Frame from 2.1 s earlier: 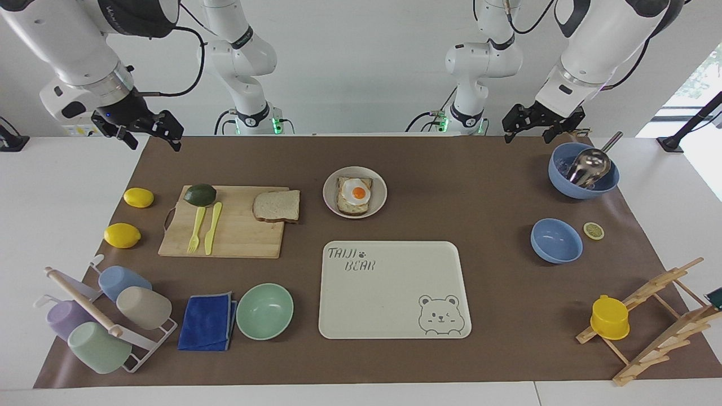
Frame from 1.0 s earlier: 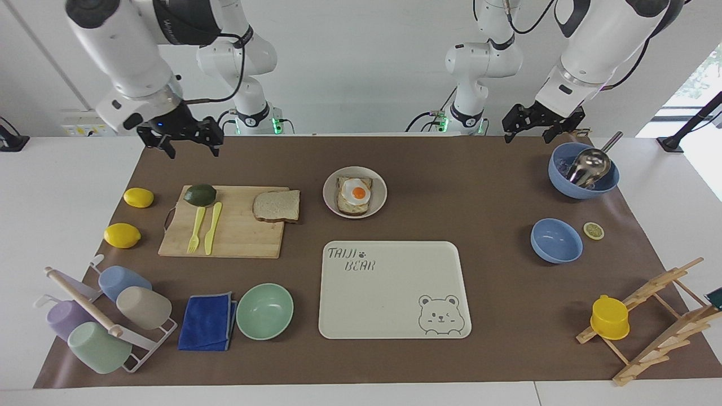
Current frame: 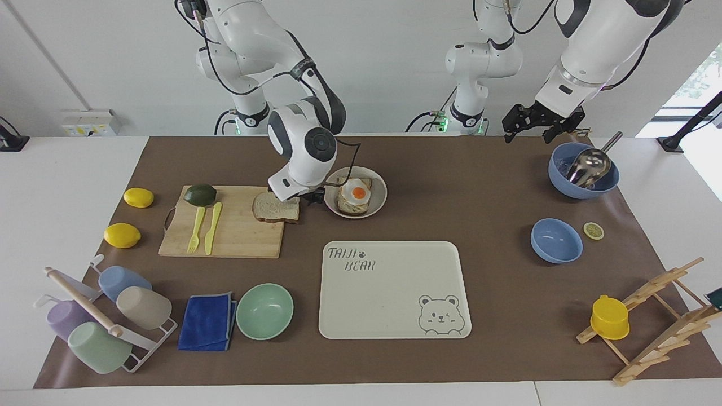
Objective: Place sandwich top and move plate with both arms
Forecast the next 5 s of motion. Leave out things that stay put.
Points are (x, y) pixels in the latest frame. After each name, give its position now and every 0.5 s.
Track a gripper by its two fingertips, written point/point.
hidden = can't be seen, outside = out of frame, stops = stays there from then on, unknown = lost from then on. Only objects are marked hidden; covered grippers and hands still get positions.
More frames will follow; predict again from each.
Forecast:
robot's right gripper: (278, 196)/(308, 203) (283, 199)/(310, 206) (280, 199)/(306, 205) (286, 199)/(298, 202) (311, 191)/(312, 191) (322, 188)/(326, 189) (305, 194)/(324, 196) (288, 198)/(307, 199) (281, 197)/(299, 199) (284, 198)/(294, 199) (288, 197)/(291, 198)

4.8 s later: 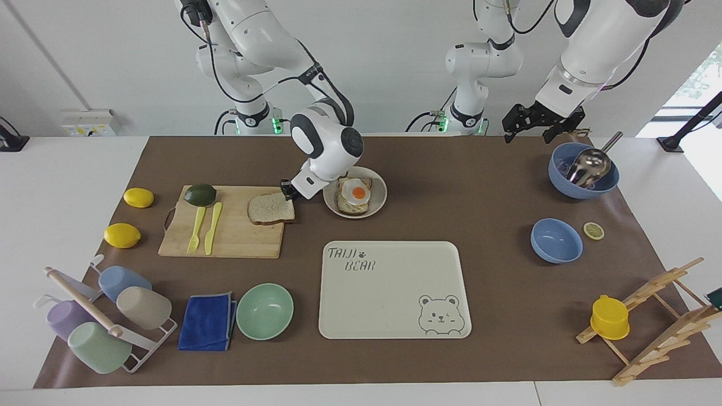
plain bread slice: (272, 208) (305, 196) (338, 192) (350, 191) stops
robot's left gripper: (510, 139)/(546, 139) (510, 139)/(546, 139) (510, 139)/(546, 139) (510, 139)/(546, 139) (510, 139)/(546, 139) (504, 145)/(541, 145) (436, 179)/(469, 181) (403, 207)/(433, 209) (389, 195)/(416, 196) (377, 184)/(401, 186) (375, 185)/(395, 186)
robot's right gripper: (287, 198)/(292, 199) (312, 185)/(314, 185) (362, 173)/(364, 173) (367, 180)/(375, 181) (320, 167)/(354, 172) (192, 143)/(233, 145) (164, 148)/(205, 150) (162, 150)/(203, 152) (162, 145)/(202, 146) (156, 146)/(197, 146) (151, 145)/(192, 146)

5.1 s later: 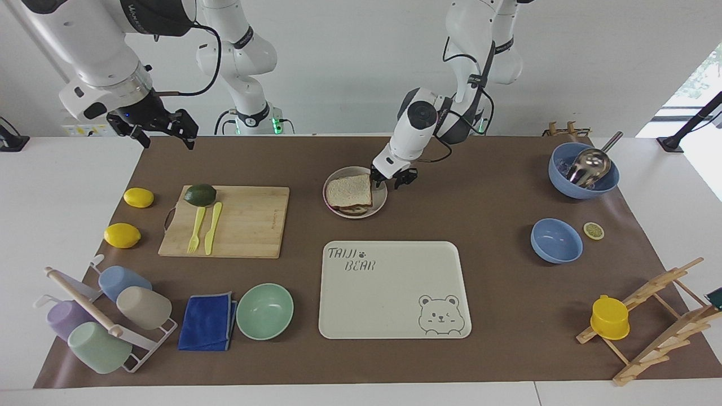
plain bread slice: (349, 191) (349, 191) (349, 191) (348, 190) (348, 188) (354, 194) (371, 212) (377, 253) (382, 277) (385, 285) (387, 288)
round beige plate: (355, 192) (355, 192) (355, 192) (355, 191) (355, 190) (361, 196) (379, 211) (386, 251) (391, 275) (393, 284) (394, 287)
bread slice with fried egg: (354, 195) (354, 195) (354, 195) (354, 195) (353, 194) (359, 200) (376, 217) (382, 256) (386, 280) (388, 288) (389, 290)
robot's left gripper: (376, 185)/(393, 186) (379, 186)/(389, 187) (379, 186)/(388, 187) (380, 187)/(387, 187) (383, 188)/(384, 188) (389, 191)/(390, 191) (416, 203)/(417, 203) (422, 240)/(423, 240) (430, 270)/(431, 270) (428, 271)/(429, 271) (426, 273)/(436, 272)

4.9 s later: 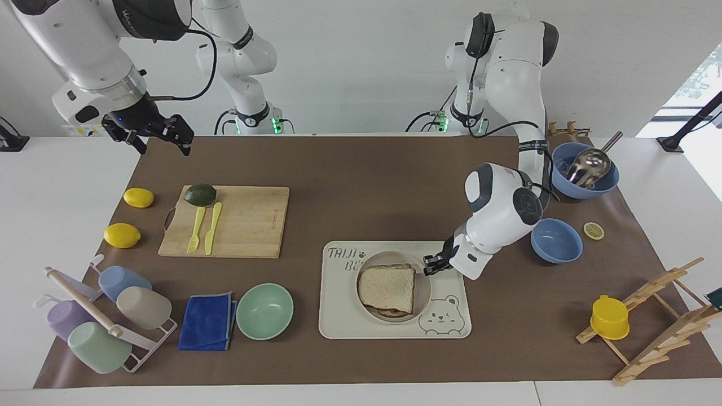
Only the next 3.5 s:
robot's left gripper: (427, 273)/(431, 272) (440, 269)/(466, 265) (494, 207)/(528, 203) (509, 147)/(547, 146) (507, 136)/(542, 136) (517, 138)/(556, 138) (520, 140)/(558, 138) (523, 141)/(560, 139)

